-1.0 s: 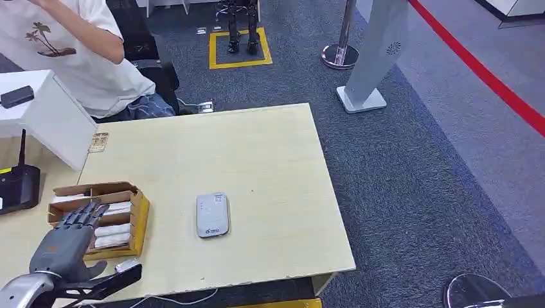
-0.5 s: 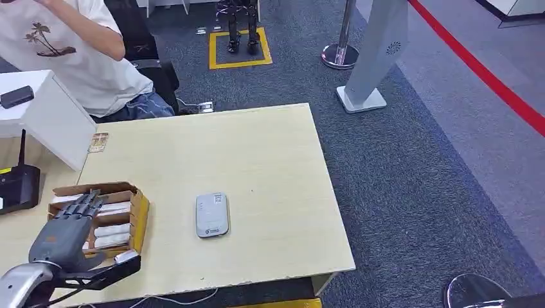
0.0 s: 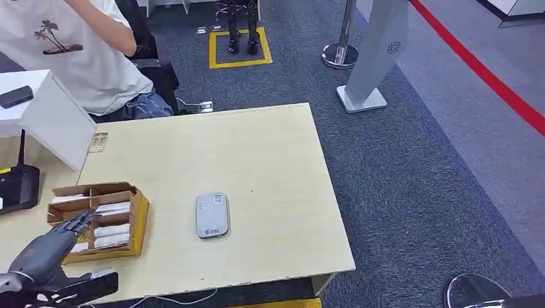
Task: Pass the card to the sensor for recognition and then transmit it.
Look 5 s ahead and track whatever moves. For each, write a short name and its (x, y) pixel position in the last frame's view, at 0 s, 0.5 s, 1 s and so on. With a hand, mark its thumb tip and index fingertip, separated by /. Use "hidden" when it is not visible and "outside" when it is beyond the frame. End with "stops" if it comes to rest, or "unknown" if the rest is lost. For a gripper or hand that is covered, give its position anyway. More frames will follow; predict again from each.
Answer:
robot hand: (90, 275)/(100, 214) (77, 278)/(88, 219) (75, 278)/(84, 218) (109, 274)/(112, 218) (114, 275)/(116, 220) (107, 276)/(110, 221) (98, 281)/(104, 225) (99, 282)/(105, 225) (101, 274)/(105, 218) (106, 262)/(109, 207) (106, 264)/(111, 208)
human hand: outside outside outside outside outside (124, 103)/(122, 112) (145, 115)/(146, 124) stops

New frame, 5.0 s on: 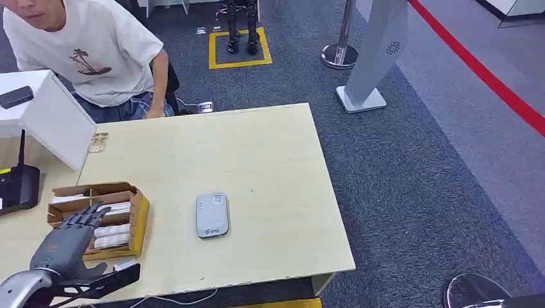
small brown card: hidden hidden hidden hidden hidden (106, 250) (106, 248) (106, 214) (108, 185) (109, 136) (91, 132)
robot hand: (106, 264)/(111, 208) (101, 266)/(107, 211) (98, 271)/(102, 215) (97, 270)/(102, 218) (98, 262)/(104, 231) (97, 252)/(100, 246) (95, 248)/(98, 242) (95, 214)/(99, 210) (96, 186)/(98, 181) (95, 138)/(97, 133) (82, 133)/(82, 127)
human hand: (144, 117)/(145, 125) (144, 117)/(145, 125) (144, 117)/(145, 125) (144, 117)/(145, 125) (144, 117)/(145, 125) (144, 117)/(145, 125) (144, 117)/(145, 125) (144, 117)/(145, 125) (136, 113)/(137, 121) (116, 105)/(118, 111) (97, 123)/(101, 130)

